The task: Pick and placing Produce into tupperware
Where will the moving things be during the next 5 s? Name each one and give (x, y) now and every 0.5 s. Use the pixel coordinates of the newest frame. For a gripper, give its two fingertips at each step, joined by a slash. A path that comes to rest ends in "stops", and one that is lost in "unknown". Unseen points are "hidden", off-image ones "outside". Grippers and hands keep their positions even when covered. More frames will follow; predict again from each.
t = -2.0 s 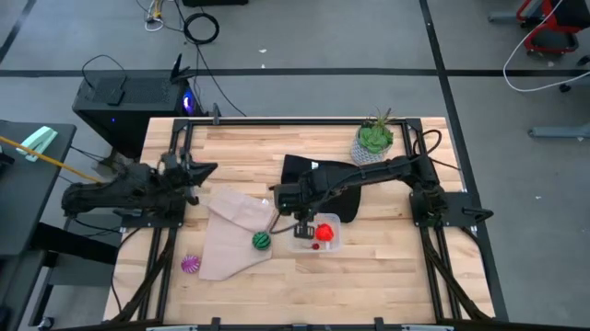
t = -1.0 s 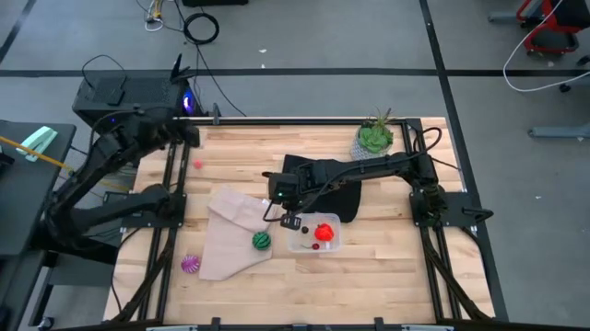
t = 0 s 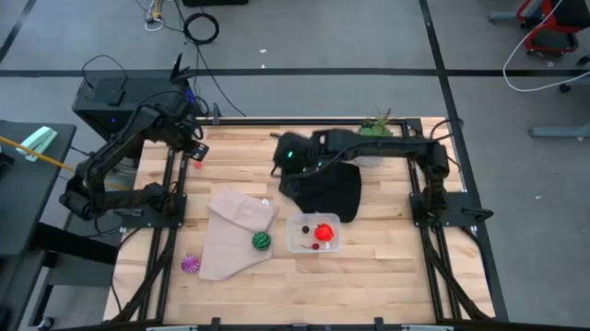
robot's left gripper: (188, 149)/(196, 153) (194, 153)/(202, 157) (196, 158)/(204, 161) stops
robot's right gripper: (280, 176)/(282, 172) (284, 151)/(286, 146) (284, 160)/(285, 155) (282, 162)/(282, 157) stops

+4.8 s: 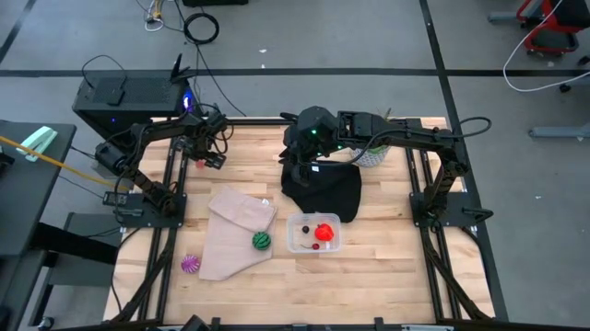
small pink fruit: (200, 164) (200, 164) (199, 165) hidden hidden (295, 178) (316, 211) (307, 224) (302, 227) stops
robot's left gripper: (196, 160)/(207, 165) (198, 161)/(205, 164) (197, 163)/(203, 166) (212, 144)/(217, 146) (248, 157)/(253, 160) (292, 174)/(295, 177) (314, 207)/(316, 211) (310, 219)/(311, 224) (300, 224)/(301, 230) (301, 224)/(302, 230) (302, 220)/(302, 226)
robot's right gripper: (279, 163)/(280, 157) (279, 163)/(280, 157) (279, 163)/(280, 157) (286, 155)/(287, 150) (311, 126)/(314, 122) (324, 105)/(326, 101) stops

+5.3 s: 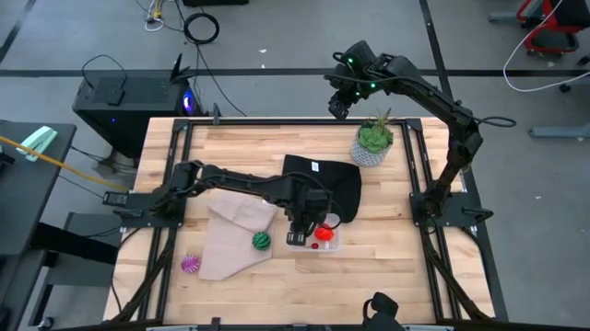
robot's left gripper: (307, 223)/(306, 228) (304, 221)/(303, 230) (302, 221)/(300, 232) (306, 212)/(304, 223) (301, 200)/(300, 211) (309, 176)/(311, 188) (287, 187)/(290, 197) (237, 199)/(239, 210) (249, 213)/(248, 227) (259, 220)/(258, 244) (262, 229)/(262, 252)

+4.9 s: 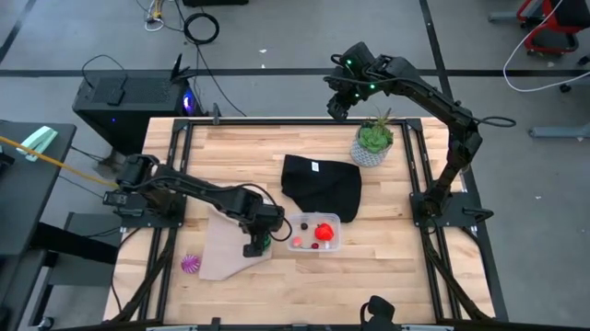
green toy watermelon: (262, 241) (262, 241) hidden hidden (264, 236) (268, 219) (271, 198) (284, 196) (296, 207) (308, 217) hidden
robot's left gripper: (262, 227)/(261, 250) (262, 232)/(261, 255) (262, 231)/(262, 252) (262, 234)/(262, 251) (258, 231)/(258, 248) (279, 212)/(281, 231) (261, 183)/(262, 204) (285, 185)/(283, 206) (310, 194)/(307, 213) (312, 207)/(311, 226) (313, 217)/(314, 235)

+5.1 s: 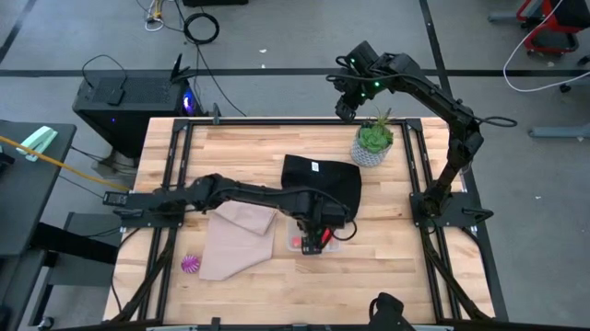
robot's left gripper: (312, 219)/(314, 238) (303, 217)/(308, 234) (300, 219)/(308, 236) (300, 221)/(308, 239) (302, 222)/(310, 242) (292, 219)/(294, 235) (291, 222)/(291, 222) (285, 203)/(285, 203) (283, 192)/(283, 192) (316, 164)/(316, 164) (320, 134)/(320, 134)

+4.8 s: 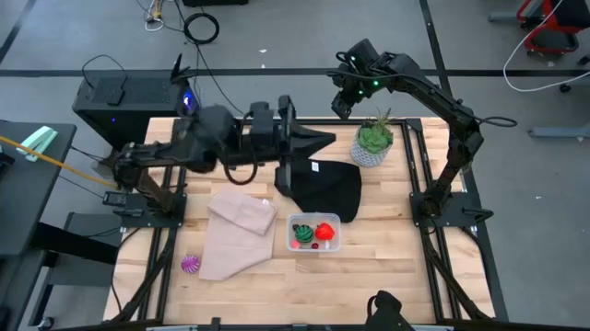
robot's left gripper: (330, 133)/(330, 133) (315, 146)/(315, 146) (274, 151)/(274, 151) (235, 158)/(235, 159) (222, 209)/(221, 209) (202, 216)/(202, 216) (171, 228)/(171, 229) (176, 229)/(176, 229) (183, 236)/(183, 236) (183, 245)/(183, 245) (184, 262)/(184, 262)
robot's right gripper: (331, 105)/(333, 101) (331, 105)/(333, 101) (331, 105)/(333, 101) (329, 102)/(332, 99) (327, 100)/(330, 97) (321, 102)/(323, 98) (314, 111)/(316, 108) (302, 134)/(304, 131) (298, 150)/(300, 147) stops

